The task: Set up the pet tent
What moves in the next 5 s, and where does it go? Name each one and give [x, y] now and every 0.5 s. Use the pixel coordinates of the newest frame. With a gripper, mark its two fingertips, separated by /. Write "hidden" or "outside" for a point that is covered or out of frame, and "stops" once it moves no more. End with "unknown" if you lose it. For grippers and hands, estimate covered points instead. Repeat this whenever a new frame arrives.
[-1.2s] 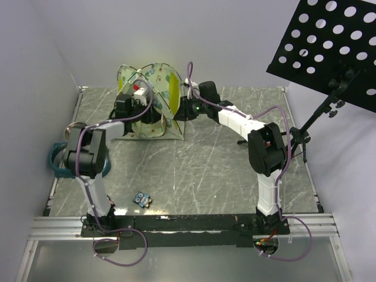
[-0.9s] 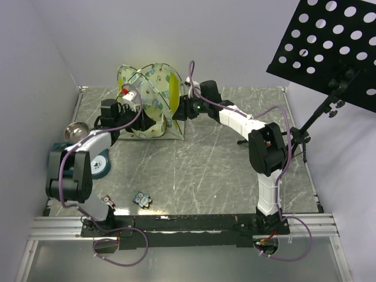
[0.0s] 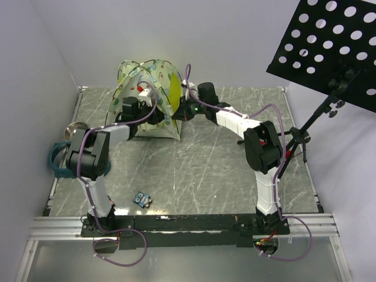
green patterned pet tent: [147, 101] [148, 102] [150, 103] [150, 103] [146, 99] [151, 101] [157, 105] [168, 113] [175, 110] stops
robot's left gripper: [166, 116]/[166, 116] [154, 118]/[160, 121] [140, 122]/[143, 126] [127, 123]/[131, 128] [145, 113]/[151, 121] [177, 123]/[178, 132] [112, 100]/[127, 110] [121, 129]/[133, 132] [108, 112]/[124, 114] [64, 122]/[84, 122] [81, 131]/[98, 135]
robot's right gripper: [172, 118]/[172, 118] [175, 117]/[175, 117] [176, 119]/[176, 119] [177, 118]/[177, 118] [178, 118]/[178, 118] [178, 117]/[178, 117] [192, 120]/[192, 120] [198, 133]/[198, 133] [201, 129]/[217, 124] [211, 127]/[227, 119] [212, 125]/[226, 117]

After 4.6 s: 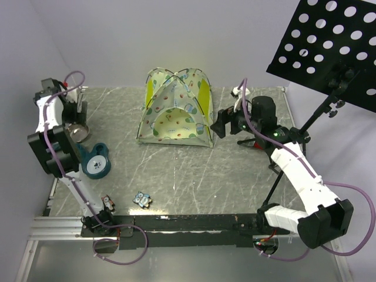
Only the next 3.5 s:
steel bowl: [78, 132] hidden hidden [75, 135] [69, 153] hidden hidden hidden
robot's left gripper: [66, 126]/[85, 126] [82, 132]/[98, 136] [90, 134]/[90, 134] [81, 132]/[81, 132] [80, 151]/[80, 151] [72, 152]/[84, 152] [74, 133]/[95, 134] [108, 102]/[128, 107]
robot's right gripper: [211, 126]/[227, 118] [212, 125]/[226, 117] [214, 122]/[228, 115] [213, 122]/[227, 115] [212, 123]/[226, 116] [213, 125]/[226, 118] [212, 126]/[225, 120] [222, 127]/[238, 121]

